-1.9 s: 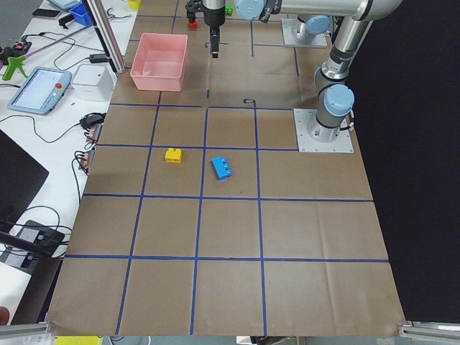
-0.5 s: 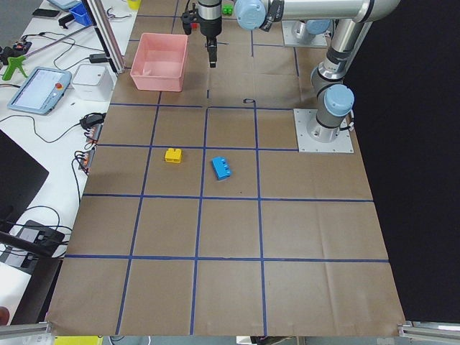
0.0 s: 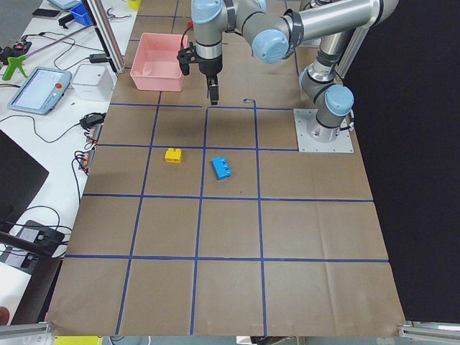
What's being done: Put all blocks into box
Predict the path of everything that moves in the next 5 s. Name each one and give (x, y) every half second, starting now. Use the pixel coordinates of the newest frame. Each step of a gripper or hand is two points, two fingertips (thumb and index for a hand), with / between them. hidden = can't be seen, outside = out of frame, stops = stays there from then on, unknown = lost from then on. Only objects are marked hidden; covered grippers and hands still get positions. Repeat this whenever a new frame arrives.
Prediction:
robot's left gripper: (214, 103)/(211, 85) (226, 132)/(223, 112) (223, 138)/(231, 118) (216, 136)/(237, 124) (213, 133)/(236, 127) (213, 144)/(234, 141) (211, 157)/(231, 152) (212, 164)/(231, 158) (212, 167)/(231, 162) stops
robot's right gripper: outside outside outside outside outside outside (224, 4)/outside (227, 10)/(226, 1) (228, 13)/(227, 5) (229, 14)/(228, 6) (230, 9)/(229, 3)

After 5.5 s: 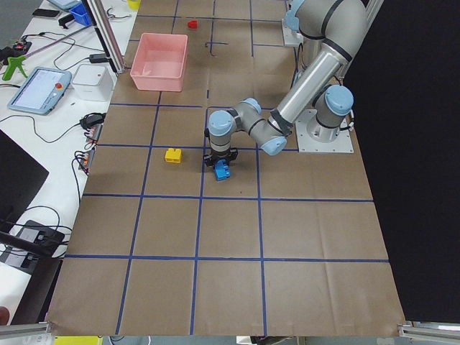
blue block: (221, 170) (214, 155) (206, 141) (199, 127) (187, 101) (176, 76) (168, 64) (162, 55) (161, 63) (160, 72) (159, 78)
green block: hidden hidden hidden (170, 38) (174, 49) (178, 59) stops
robot's left gripper: (215, 167)/(227, 164) (207, 169)/(220, 165) (199, 155)/(212, 149) (191, 131)/(200, 120) (184, 105)/(188, 93) (171, 78)/(172, 67) (158, 54)/(158, 44) (160, 58)/(160, 49) (161, 65)/(161, 57) (159, 66)/(159, 53) (157, 51)/(156, 37)
robot's right gripper: outside outside (178, 15)/(180, 8) (172, 42)/(176, 37) (172, 50)/(179, 42) (173, 36)/(177, 27) (178, 14)/(179, 4) (186, 13)/(186, 4) (192, 23)/(191, 15) (197, 29)/(197, 22) (197, 26)/(197, 23)

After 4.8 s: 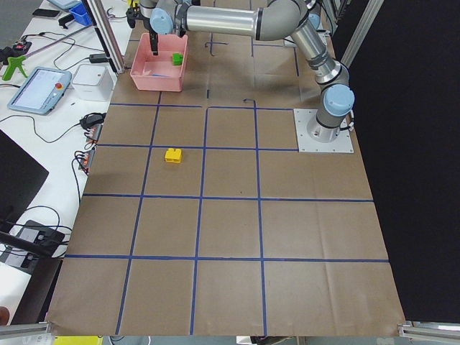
yellow block: (173, 155) (173, 155) (173, 155) (173, 155) (173, 155) (173, 155) (173, 155) (173, 155) (173, 155) (171, 153) (169, 141)
robot's left gripper: (156, 56)/(156, 42) (161, 48)/(160, 33) (161, 78)/(162, 61) (165, 116)/(170, 98) (166, 143)/(172, 125) (165, 155)/(171, 137) (167, 160)/(172, 143) (171, 161)/(176, 144) (173, 161)/(177, 147) (173, 161)/(176, 150) (168, 150)/(172, 139)
robot's right gripper: (197, 28)/(197, 24) (194, 16)/(193, 12) (184, 2)/outside (166, 33)/(168, 30) (154, 50)/(158, 48) (152, 47)/(160, 42) (164, 29)/(168, 20) (188, 5)/outside (214, 2)/outside (223, 6)/outside outside

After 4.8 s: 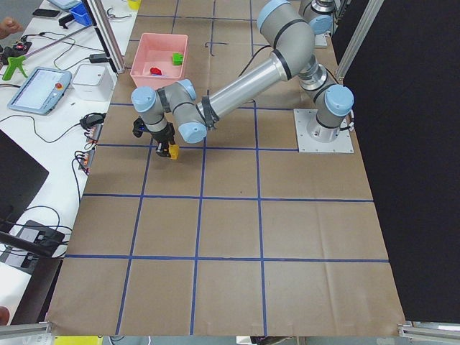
yellow block: (170, 151) (167, 119) (165, 83) (165, 52) (161, 57) (160, 64) (161, 75) stops
human hand: (18, 25)/(24, 29) (26, 25)/(31, 29) (32, 25)/(37, 29) stops
robot's left gripper: (170, 156)/(173, 145) (166, 131)/(171, 119) (164, 85)/(167, 74) (168, 52)/(168, 42) (163, 55)/(162, 45) (160, 68)/(160, 59) (160, 68)/(159, 55) (163, 55)/(164, 40) (186, 57)/(189, 43) (208, 56)/(210, 42) (210, 53)/(213, 39)

